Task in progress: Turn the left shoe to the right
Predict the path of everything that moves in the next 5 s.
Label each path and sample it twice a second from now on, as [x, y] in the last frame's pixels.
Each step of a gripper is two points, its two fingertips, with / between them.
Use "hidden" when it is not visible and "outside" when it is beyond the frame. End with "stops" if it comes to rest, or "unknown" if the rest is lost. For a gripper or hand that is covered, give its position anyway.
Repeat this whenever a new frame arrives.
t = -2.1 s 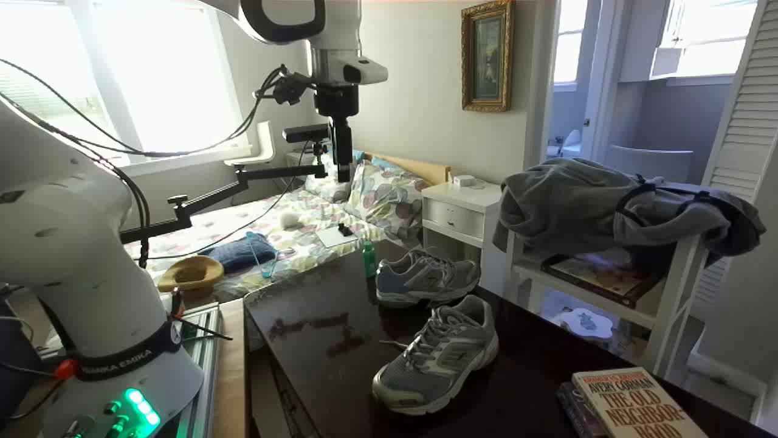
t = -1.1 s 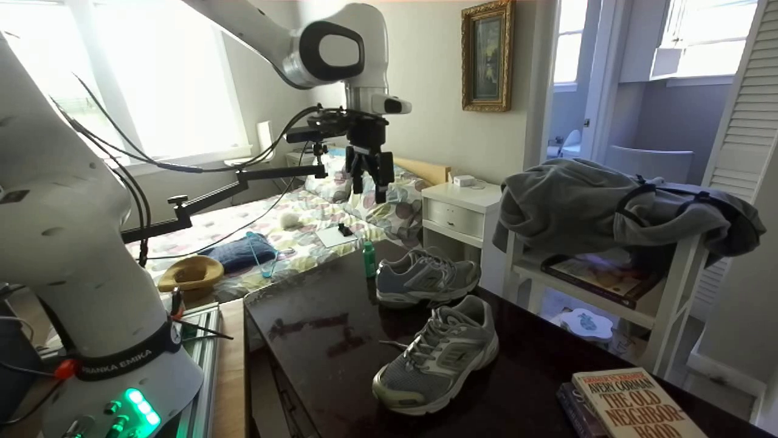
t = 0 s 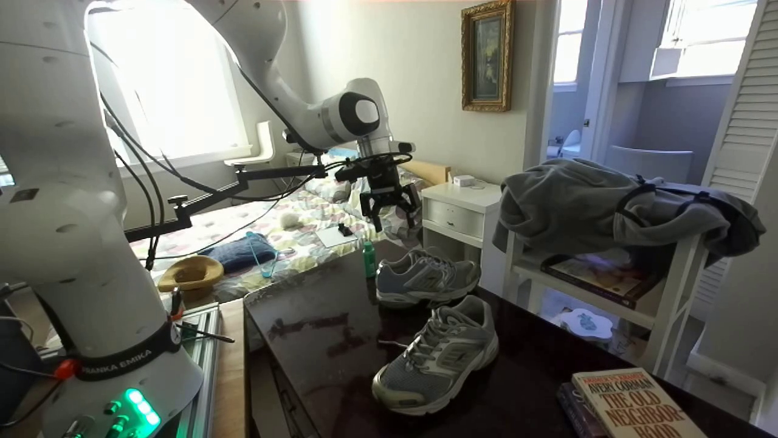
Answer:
gray running shoe: [424, 279] [424, 279] [424, 279] [424, 279] [425, 279] [433, 279] [434, 271] [426, 250] [421, 242] [410, 259] [390, 274]
gripper: [412, 227]/[382, 230] [404, 242]/[373, 244] [398, 258]/[366, 259] [396, 261]/[363, 264] [398, 267]/[366, 269] [396, 274]/[382, 275] [392, 269]/[387, 270] [378, 239]/[374, 238] [381, 222]/[379, 221] [383, 228]/[382, 226] [377, 232]/[378, 229]

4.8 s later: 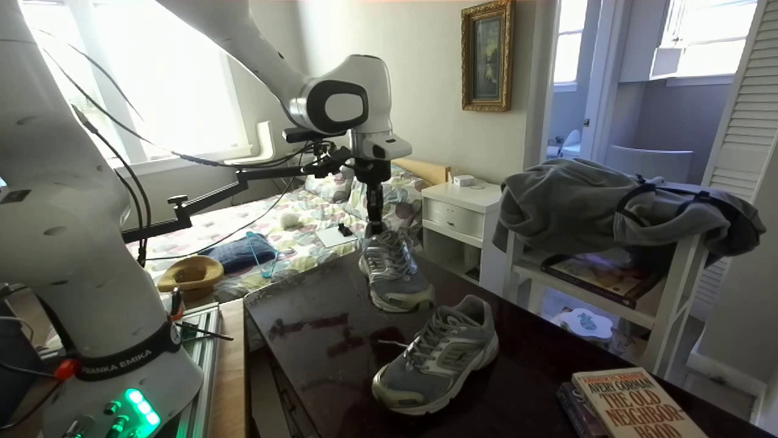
gray running shoe: [394, 271] [384, 277] [375, 282] [372, 286] [380, 288] [388, 291] [391, 309] [388, 316] stops
gripper: [378, 233]/[379, 230] [377, 233]/[377, 231] [384, 240]/[386, 238] [401, 245]/[405, 243] [406, 261]/[411, 261] [430, 259]/[435, 258] [437, 275]/[442, 274] [435, 282]/[441, 280] [431, 282]/[436, 281] [424, 280]/[439, 275] [386, 257]/[424, 254]

